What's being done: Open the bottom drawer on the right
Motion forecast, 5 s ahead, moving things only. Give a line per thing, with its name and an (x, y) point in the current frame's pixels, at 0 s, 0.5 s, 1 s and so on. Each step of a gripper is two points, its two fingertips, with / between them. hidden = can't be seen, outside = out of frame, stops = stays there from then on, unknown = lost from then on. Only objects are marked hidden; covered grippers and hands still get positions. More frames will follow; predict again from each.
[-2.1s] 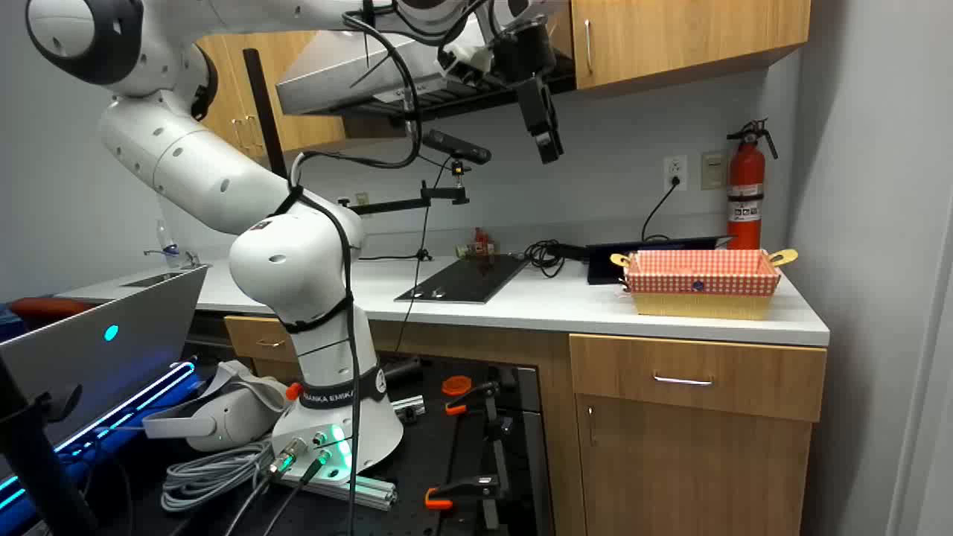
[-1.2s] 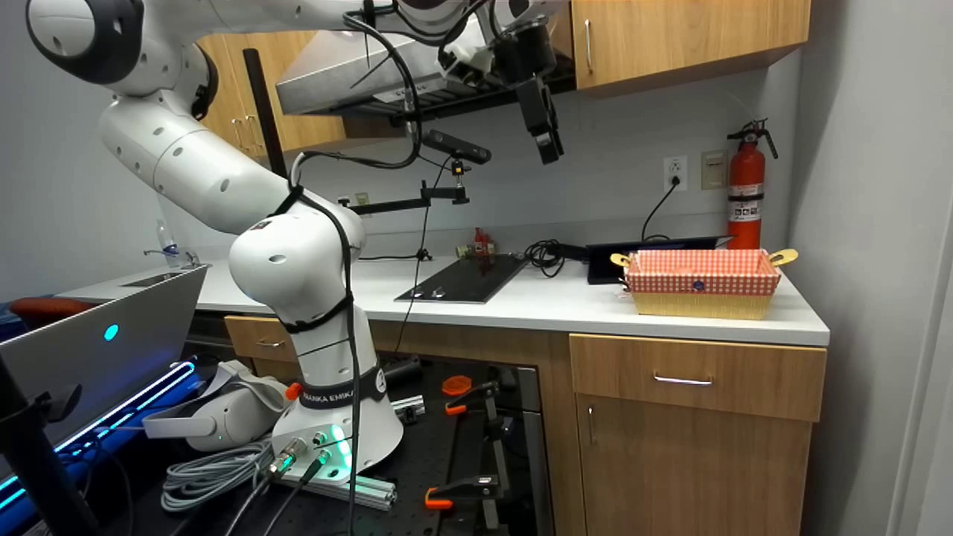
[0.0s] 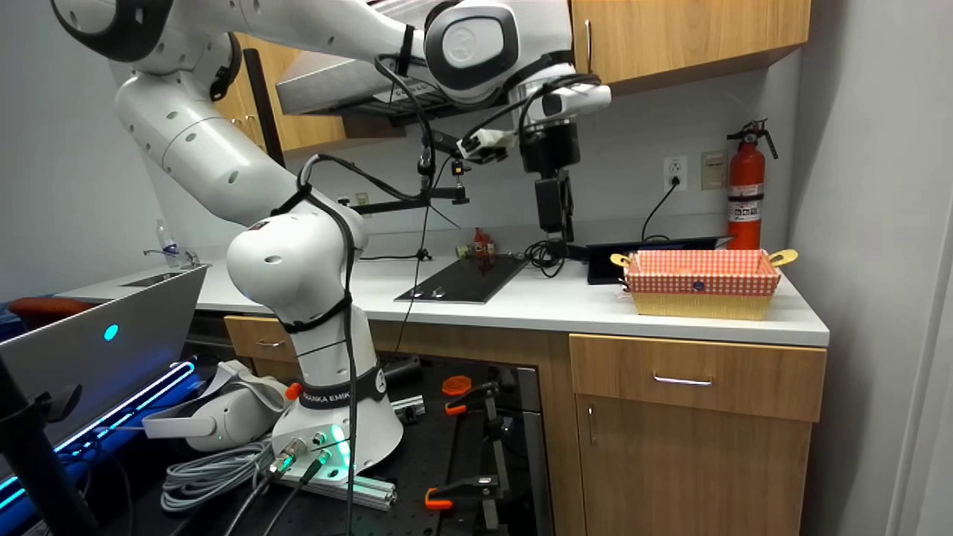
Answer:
gripper: (562, 257)/(568, 243) (580, 302)/(587, 280) (578, 307)/(585, 285) (587, 341)/(594, 317) (601, 371)/(609, 343) (602, 375)/(610, 347) (602, 395)/(615, 365) (626, 409)/(640, 376) (650, 405)/(662, 370) stops

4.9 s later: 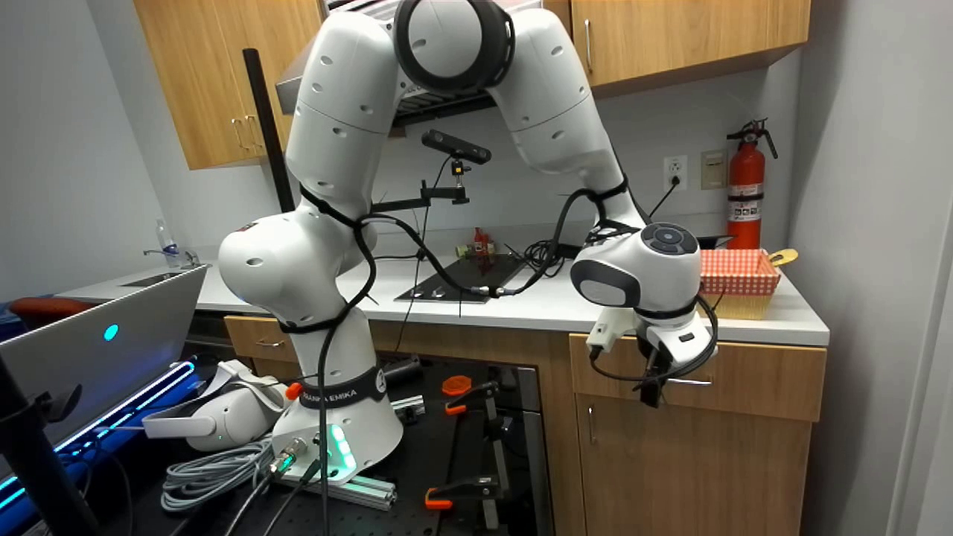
gripper: (652, 404)/(663, 368) (657, 406)/(665, 370) (666, 416)/(672, 378) (668, 421)/(673, 383) (686, 449)/(685, 408) (701, 448)/(698, 405) (719, 402)/(722, 360) (713, 366)/(720, 334) (708, 357)/(711, 347) (706, 362)/(706, 361) (707, 371)/(708, 370)

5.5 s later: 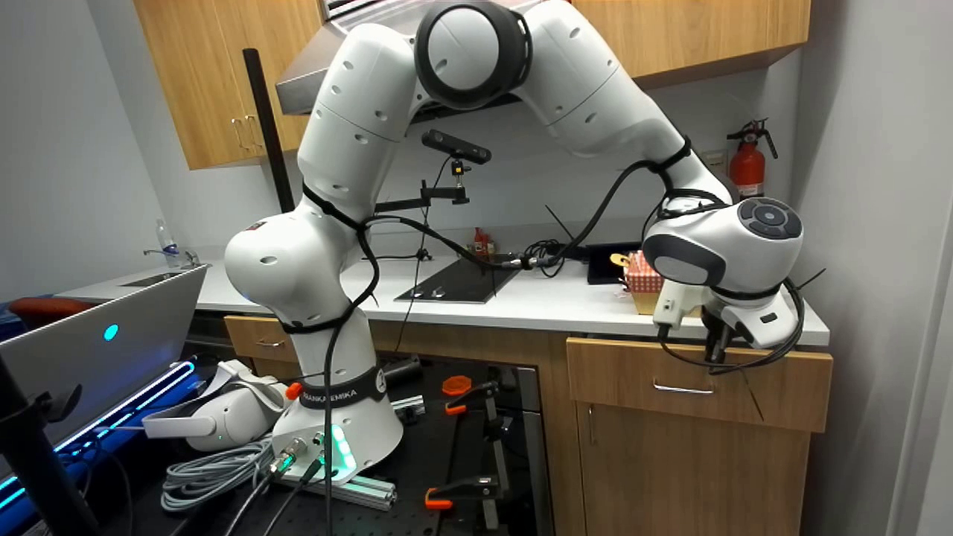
wooden drawer with metal handle: (698, 383) (698, 381) (698, 381) (699, 384) (704, 399) (710, 421) (715, 437) stops
gripper: (710, 357)/(710, 357) (715, 346)/(715, 345) (711, 342)/(711, 342) (710, 346)/(710, 346) (715, 371)/(715, 371) (743, 432)/(743, 432) (821, 438)/(821, 438) (841, 363)/(841, 362) (809, 300)/(809, 299) (771, 264)/(770, 252) (758, 259)/(756, 222)

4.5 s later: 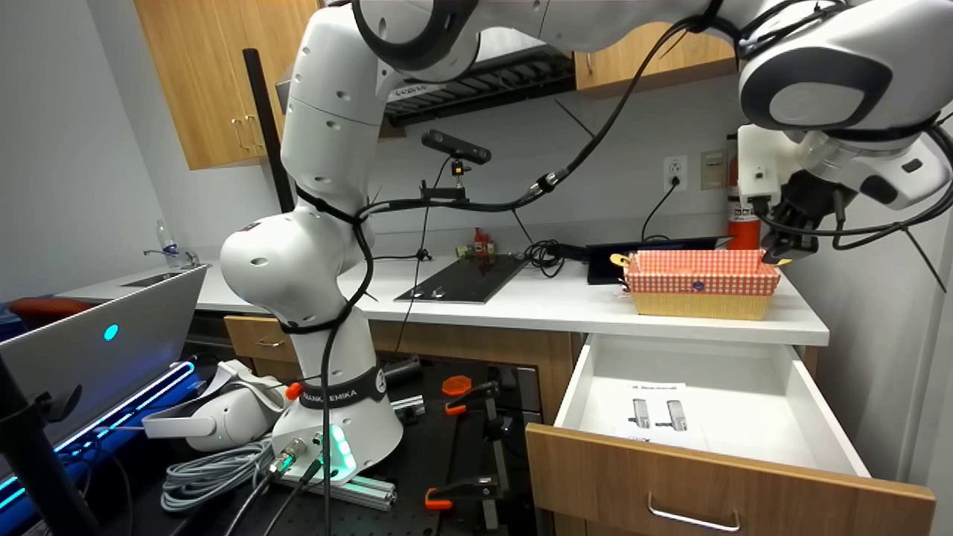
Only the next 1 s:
gripper: (770, 264)/(769, 250) (758, 259)/(756, 220) (758, 255)/(756, 210)

